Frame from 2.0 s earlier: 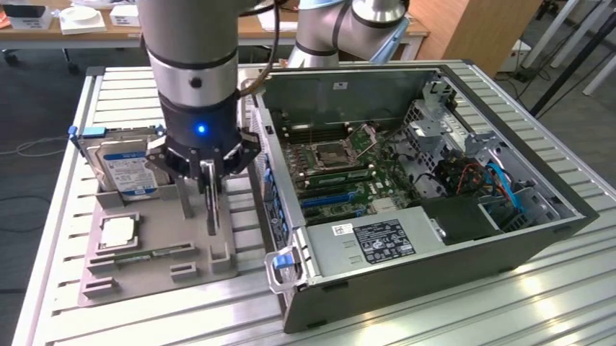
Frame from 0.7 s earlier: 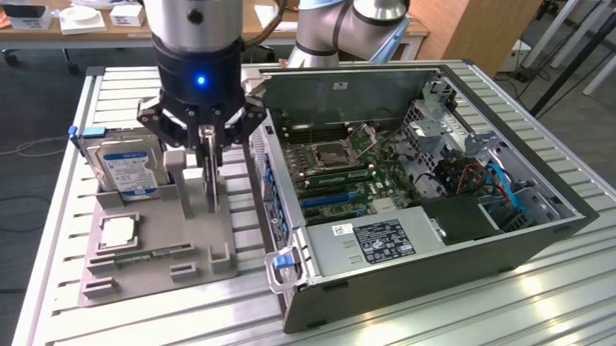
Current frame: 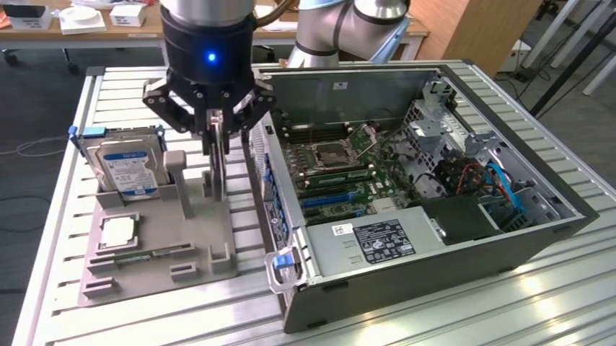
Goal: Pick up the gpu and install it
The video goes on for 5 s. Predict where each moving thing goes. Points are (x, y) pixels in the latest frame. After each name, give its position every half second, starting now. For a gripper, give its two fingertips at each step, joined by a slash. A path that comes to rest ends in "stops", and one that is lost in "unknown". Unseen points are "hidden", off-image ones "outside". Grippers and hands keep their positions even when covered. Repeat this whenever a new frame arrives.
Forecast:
graphics card: (218, 151) (226, 142) (235, 136) (246, 131) (256, 127) (266, 123) (279, 120) (292, 118) (305, 116) (318, 114) (330, 112)
gripper: (225, 148)/(211, 149) (233, 142)/(218, 142) (242, 134)/(227, 135) (252, 128)/(237, 128) (263, 125)/(248, 125) (269, 124)/(255, 124) (277, 121)/(263, 121) (287, 119)/(273, 119) (301, 117)/(287, 117) (317, 115)/(304, 115) (333, 113)/(320, 113)

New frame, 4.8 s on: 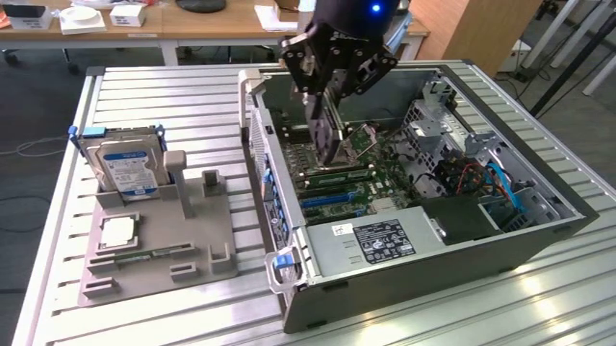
graphics card: (327, 112) (334, 111) (340, 110) (347, 108) (355, 106) (363, 103) (368, 102) stops
gripper: (327, 114)/(314, 114) (338, 113)/(325, 113) (338, 113)/(326, 113) (348, 111)/(335, 111) (354, 108)/(342, 108) (367, 106)/(355, 105) (371, 102)/(359, 102) stops

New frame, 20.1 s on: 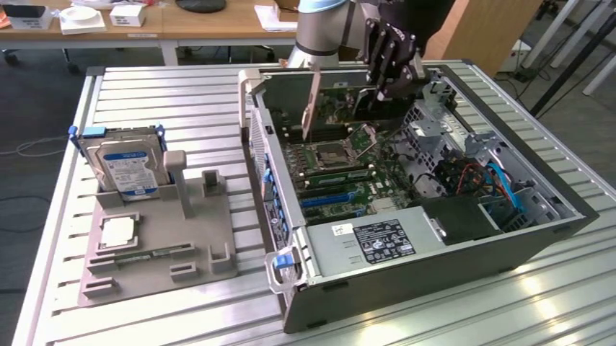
graphics card: (357, 105) (357, 107) (356, 110) (356, 112) (355, 114) (355, 116) (355, 118) (355, 120) (355, 124) (355, 127) (355, 131)
gripper: (370, 99)/(374, 107) (369, 101)/(374, 110) (369, 104)/(373, 112) (368, 106)/(373, 114) (367, 108)/(372, 116) (367, 109)/(372, 118) (367, 111)/(371, 120) (367, 114)/(371, 122) (367, 116)/(371, 124) (367, 120)/(372, 128) (367, 124)/(372, 133)

